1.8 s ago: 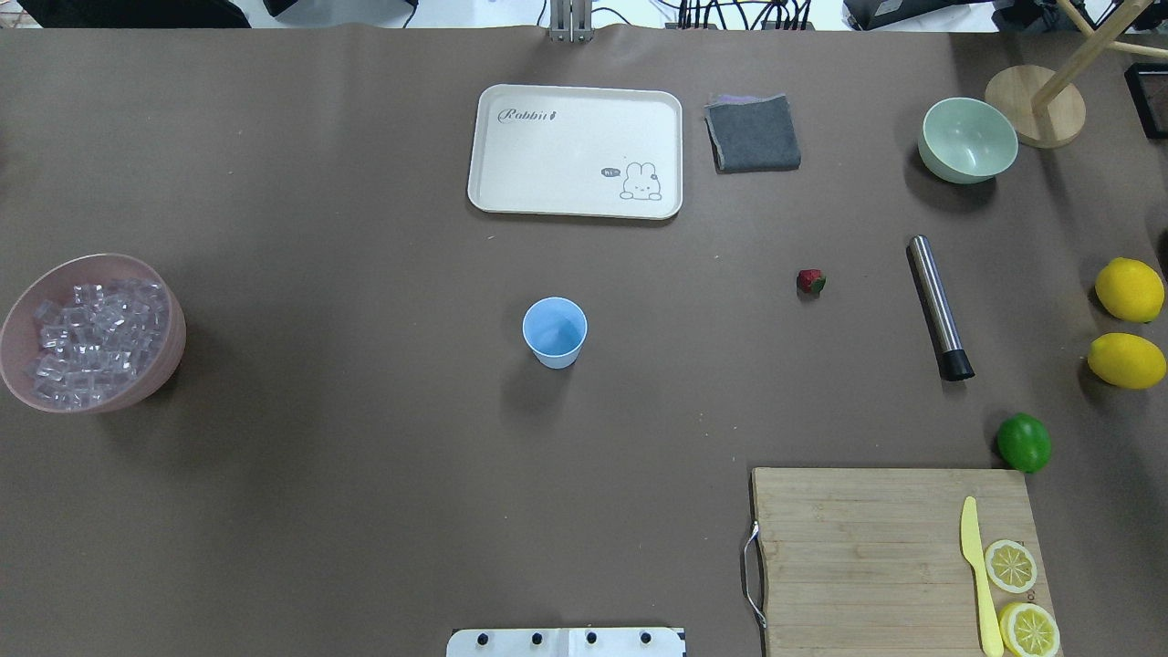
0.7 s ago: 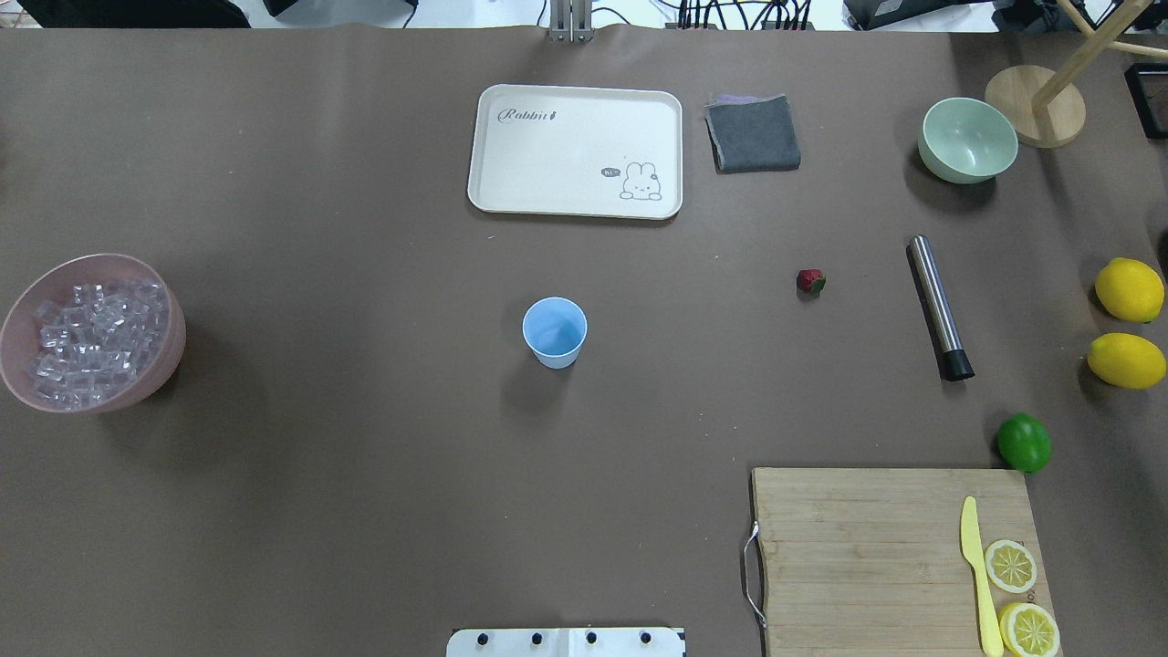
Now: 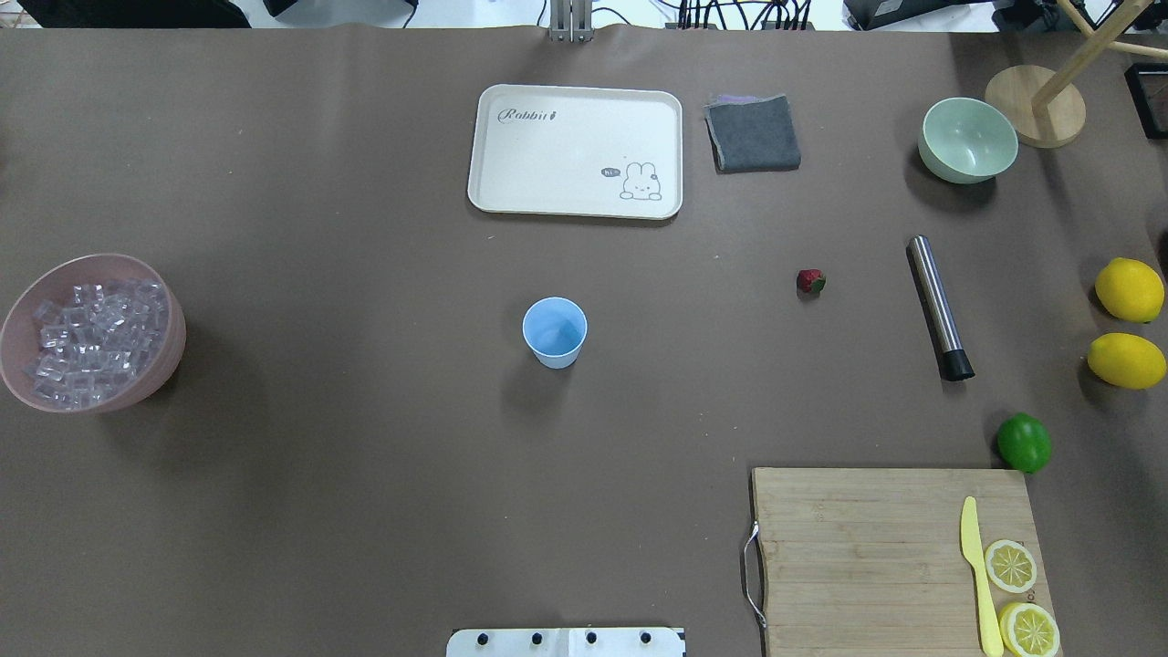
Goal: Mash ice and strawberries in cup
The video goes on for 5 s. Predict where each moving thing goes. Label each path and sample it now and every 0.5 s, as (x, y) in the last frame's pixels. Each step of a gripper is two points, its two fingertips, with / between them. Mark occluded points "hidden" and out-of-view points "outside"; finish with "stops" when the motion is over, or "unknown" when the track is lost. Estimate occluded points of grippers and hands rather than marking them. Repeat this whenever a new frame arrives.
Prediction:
robot's left gripper: outside outside outside (35, 177)/(89, 196) (85, 232)/(130, 259) (90, 272)/(131, 303) (100, 281)/(141, 315) (95, 290)/(133, 329) (90, 295)/(123, 335) (107, 307)/(121, 323) (101, 302)/(101, 302)

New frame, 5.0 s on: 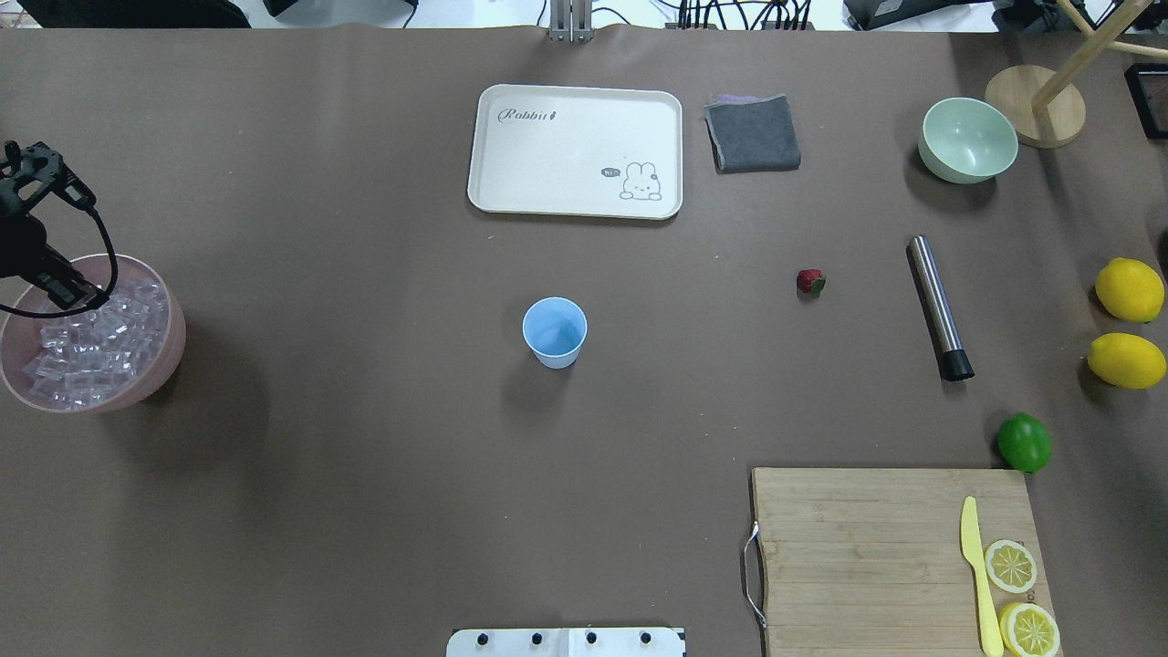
clear ice cube: (104, 332) (104, 332) (104, 332) hidden hidden hidden (108, 336) (108, 335) (110, 327) (136, 284) (205, 208)
robot's left gripper: (101, 302)/(101, 302) (85, 285)/(110, 315) (76, 282)/(110, 328) (91, 291)/(122, 340) (95, 293)/(122, 344) (94, 294)/(118, 347) (92, 305)/(112, 350) (105, 324)/(110, 337) (106, 322)/(111, 335) (128, 291)/(133, 303) (193, 205)/(198, 217)

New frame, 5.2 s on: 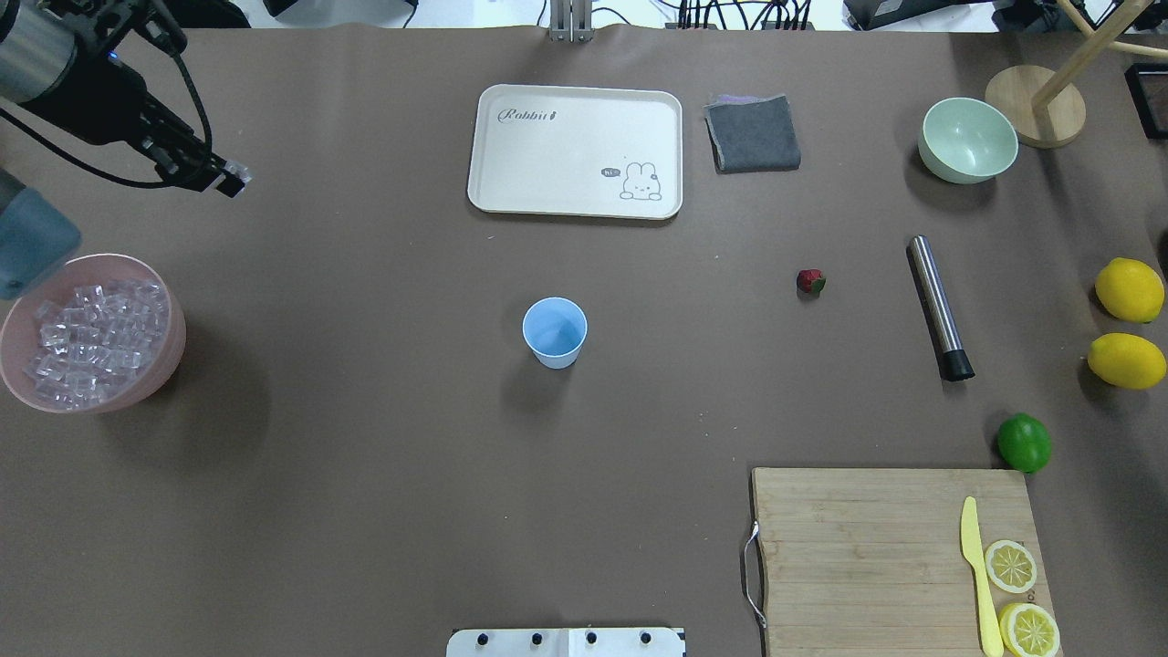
clear ice cube: (239, 177) (356, 175) (443, 229) (525, 289) (540, 312) (550, 331) stops
robot's left gripper: (230, 180)/(237, 191) (350, 174)/(358, 184) (454, 221)/(464, 230) (523, 286)/(534, 295) (548, 325)/(559, 334) (542, 322)/(566, 341) (501, 260)/(548, 295) (411, 188)/(448, 229) (287, 152)/(314, 195) (155, 179)/(170, 228) (103, 231)/(113, 284)

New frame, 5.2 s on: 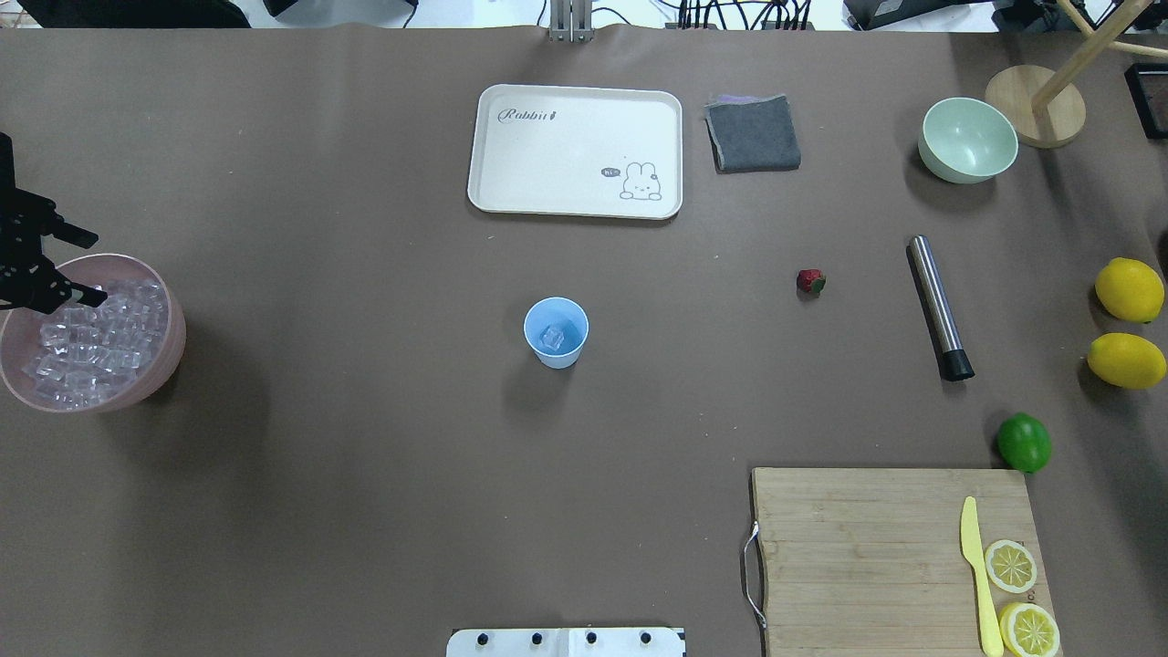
robot's left gripper: (97, 242)/(105, 297) (115, 283)/(118, 339) (138, 301)/(140, 358) (140, 305)/(139, 362) (129, 315)/(127, 371) (124, 327)/(120, 380) (119, 341)/(115, 383) (118, 358)/(118, 363) (112, 335)/(112, 336) (119, 303)/(118, 338) (110, 293)/(110, 348)

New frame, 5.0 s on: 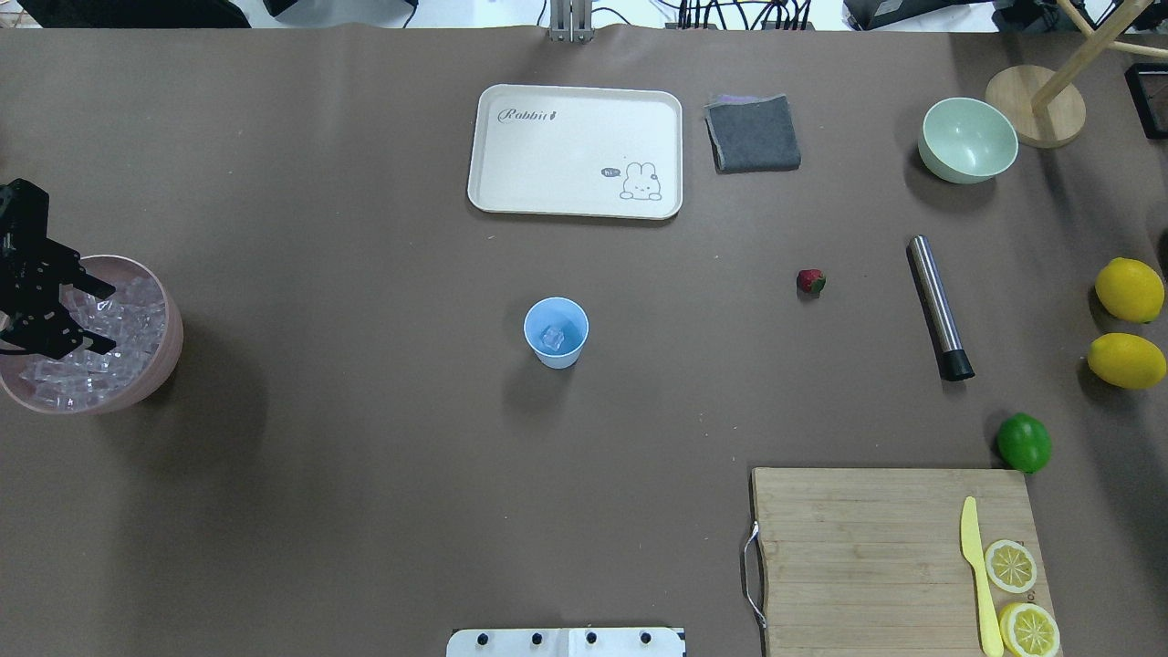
robot's left gripper: (111, 294)/(111, 348) (119, 304)/(119, 347) (138, 314)/(137, 358) (140, 317)/(138, 362) (141, 335)/(140, 353) (132, 338)/(132, 339) (117, 329)/(117, 330) (96, 309)/(96, 356) (91, 309)/(91, 365) (97, 311)/(96, 368) (105, 324)/(105, 375)

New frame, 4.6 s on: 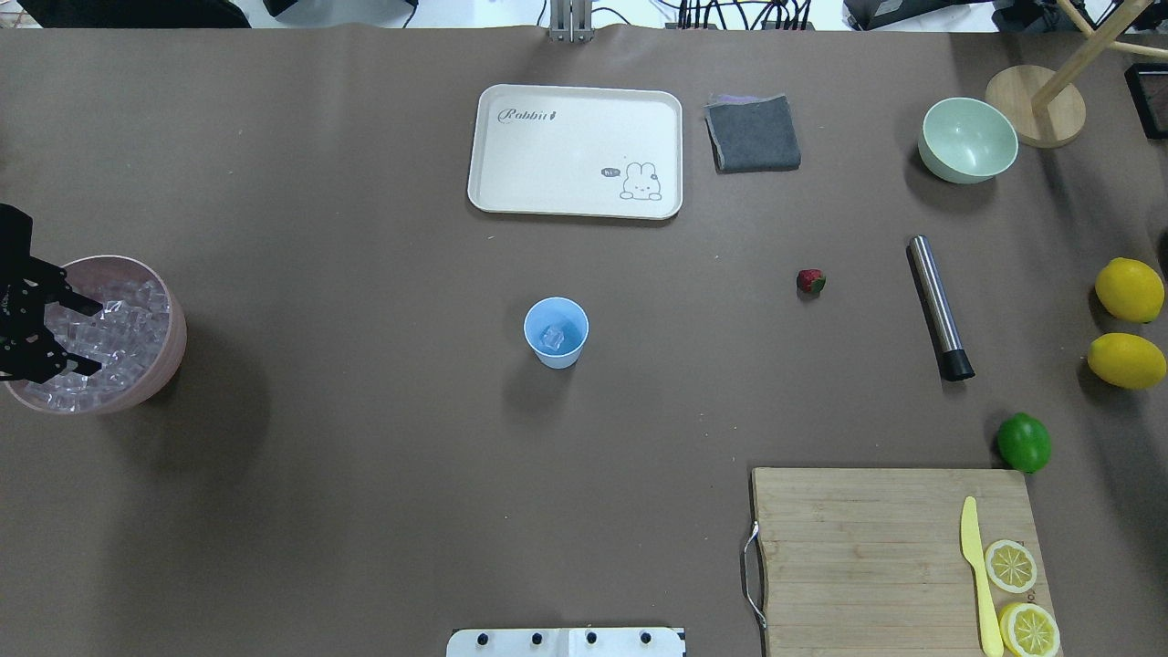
robot's left gripper: (98, 312)/(97, 368) (109, 333)/(109, 373) (112, 338)/(112, 373) (107, 326)/(107, 381) (111, 325)/(110, 385) (118, 329)/(117, 389) (122, 361)/(121, 374) (113, 372)/(113, 373) (105, 370)/(105, 372) (68, 338)/(67, 388) (77, 309)/(79, 369)

